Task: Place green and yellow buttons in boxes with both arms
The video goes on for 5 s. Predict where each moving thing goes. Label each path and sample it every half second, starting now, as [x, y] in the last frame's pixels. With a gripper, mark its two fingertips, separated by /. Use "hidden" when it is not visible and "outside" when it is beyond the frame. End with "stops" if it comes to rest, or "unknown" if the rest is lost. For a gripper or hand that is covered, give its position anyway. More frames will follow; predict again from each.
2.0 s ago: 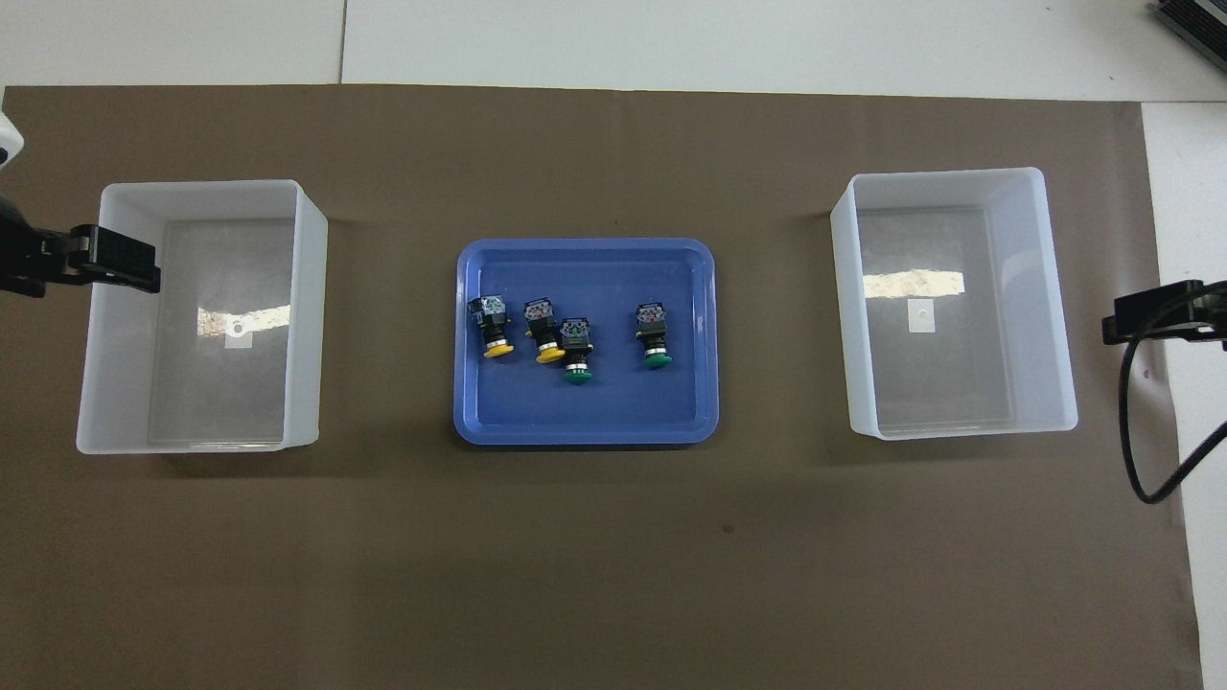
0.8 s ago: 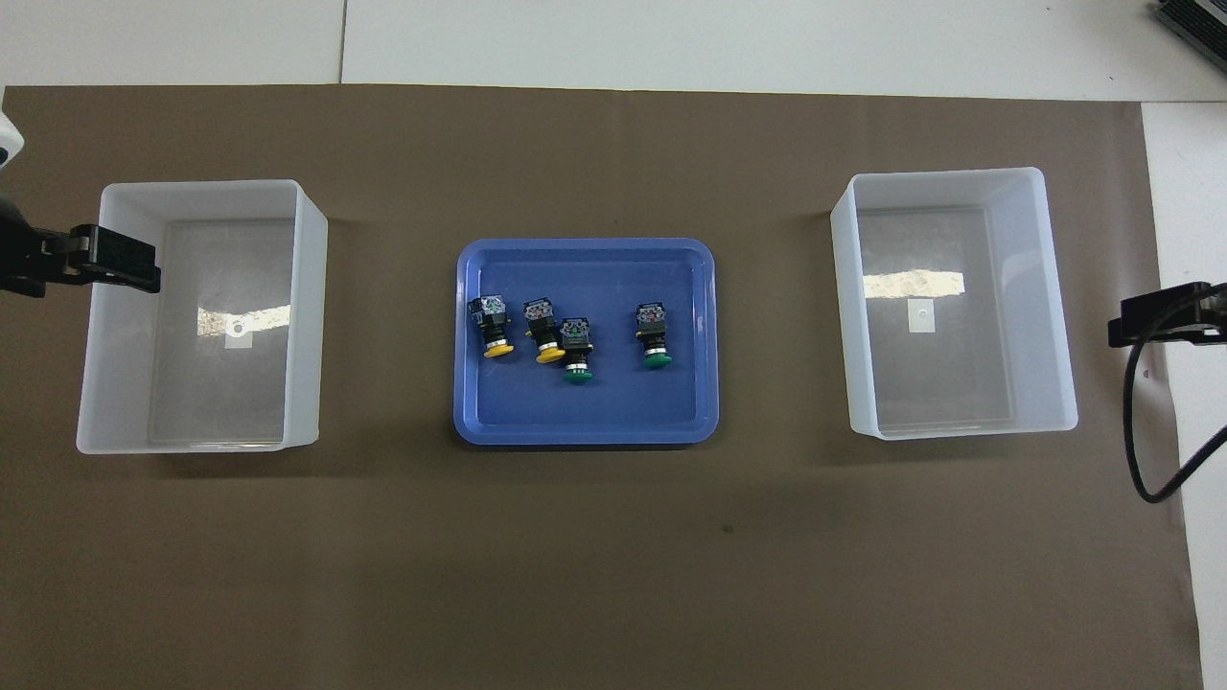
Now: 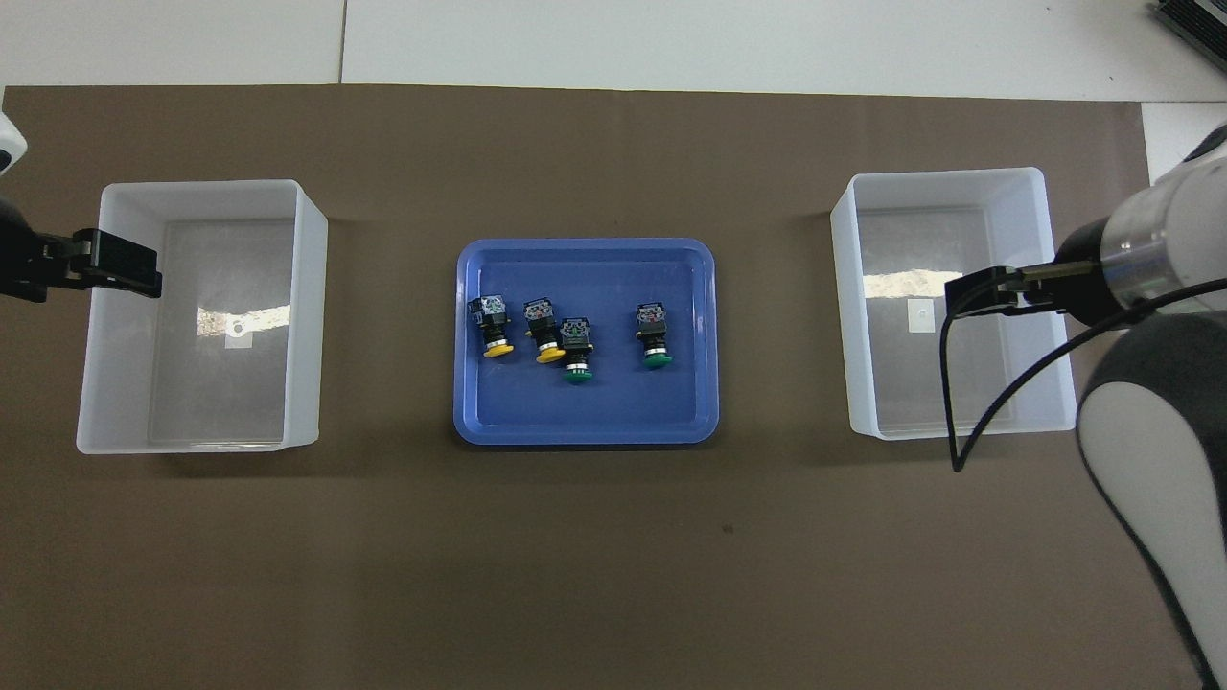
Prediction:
green button: [654, 335] [654, 335] [654, 335] hidden hidden hidden [738, 293] [856, 268] [941, 270] [945, 302] [936, 308]
robot's left gripper: [148, 284]/[39, 289] [179, 289]/[71, 289] [292, 305]/[192, 296] [403, 315]/[319, 311] [463, 315]/[389, 318] [517, 318]/[452, 322] [519, 300]/[455, 306] [523, 307]/[465, 313] [527, 314]/[475, 319] [520, 318]/[474, 322] [515, 325]/[476, 326]
robot's right gripper: [1054, 300]/[954, 305] [801, 284]/[720, 289] [710, 293]/[638, 303] [683, 314]/[617, 327] [681, 324]/[625, 335] [666, 325]/[637, 330] [726, 298]/[693, 301] [870, 264]/[836, 263] [959, 261]/[925, 263] [958, 298]/[927, 298] [983, 289]/[915, 291]

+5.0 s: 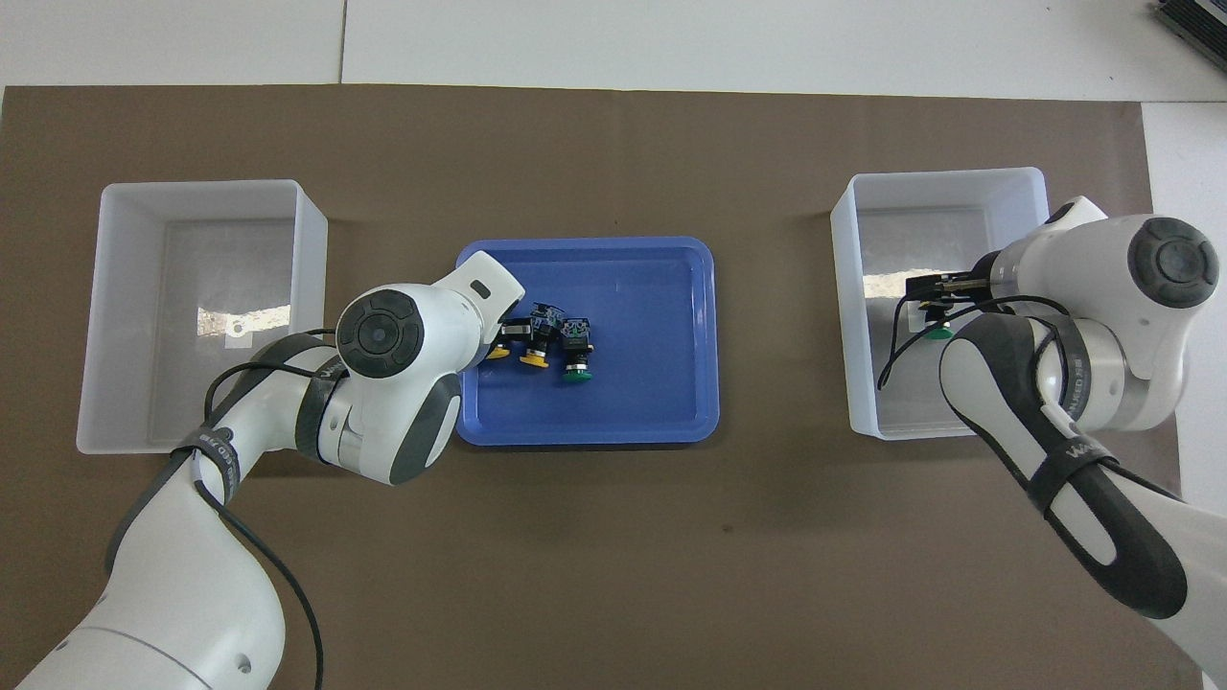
yellow button: [493, 326] [493, 326] [485, 313] [351, 246] [217, 225] [218, 309] [244, 315] stops
green button: [577, 349] [577, 349] [577, 349] [577, 349] [577, 349] [577, 349] [577, 349] [577, 349] [580, 347] [634, 319] [766, 275]
robot's left gripper: [513, 325]/[477, 327] [511, 325]/[478, 326] [506, 311]/[471, 313] [412, 236]/[374, 243] [236, 224]/[196, 230] [239, 308]/[203, 309] [267, 315]/[231, 315] [263, 291]/[193, 291] [257, 261]/[180, 257] [331, 261]/[260, 259] [468, 265]/[404, 270]
robot's right gripper: [984, 287]/[916, 289] [1029, 266]/[952, 268] [1020, 248]/[935, 252] [867, 267]/[788, 275] [698, 297]/[627, 300] [636, 331]/[569, 339] [625, 347]/[560, 357] [621, 350]/[563, 359] [608, 355]/[560, 363] [636, 332]/[613, 334] [782, 275]/[755, 273]

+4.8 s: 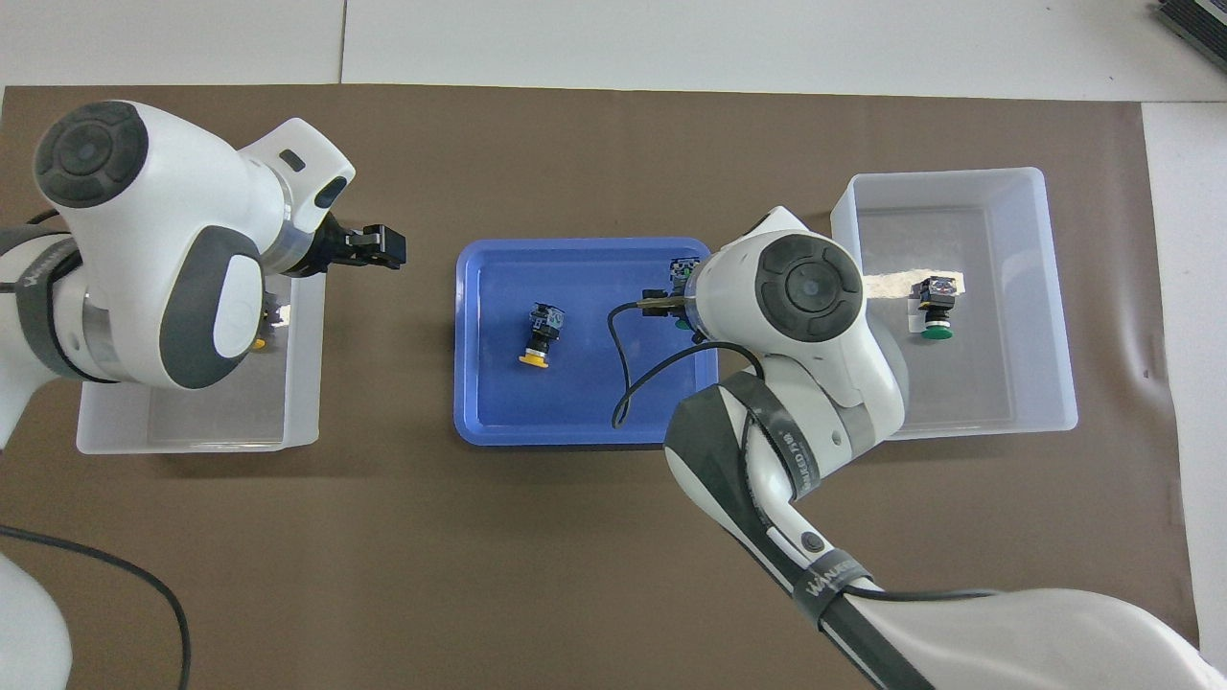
yellow button: [541, 335] [541, 335] [541, 335] [541, 335] hidden [514, 291] [406, 244] [248, 233] [183, 273] [188, 309] [180, 316]
green button: [686, 291] [847, 259] [932, 266] [915, 312] [905, 330] stops
robot's left gripper: [395, 256]/[329, 260] [512, 284]/[452, 287] [562, 318]/[505, 317] [571, 340]/[517, 337] [561, 345]/[537, 343] [547, 325]/[524, 324] [440, 247]/[414, 251] [244, 235]/[218, 238] [191, 290]/[166, 290] [200, 311]/[162, 310] [156, 262]/[84, 260]
robot's right gripper: [706, 303]/[680, 303] [868, 252]/[841, 251] [959, 274]/[933, 275] [927, 321]/[903, 322] [955, 311]/[889, 313] [1036, 263]/[952, 263] [1189, 275]/[1082, 267] outside/[1174, 285] outside/[1158, 302] outside/[1148, 320] outside/[1134, 321]

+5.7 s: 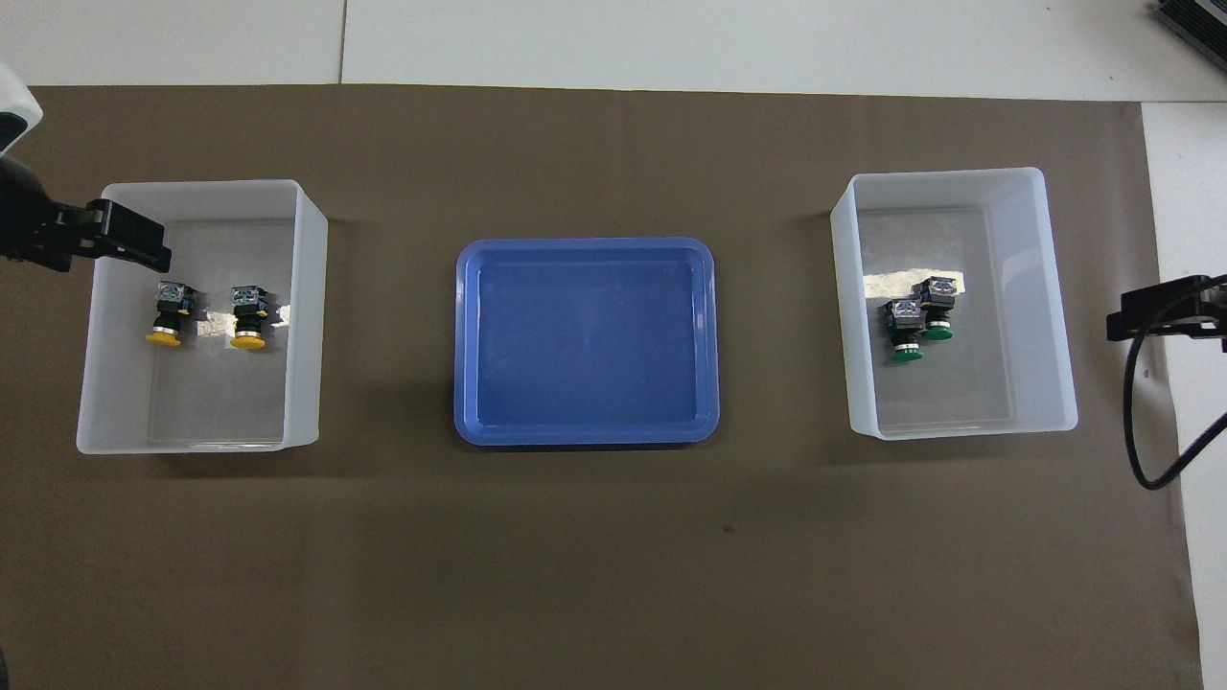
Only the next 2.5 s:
robot's left gripper: [157, 258]/[63, 258] [187, 288]/[87, 288] [170, 280]/[66, 281] [149, 282]/[40, 281] [139, 296]/[27, 296] [141, 297]/[29, 296]
robot's right gripper: [1225, 337]/[1118, 327] [1201, 335]/[1093, 328] stops

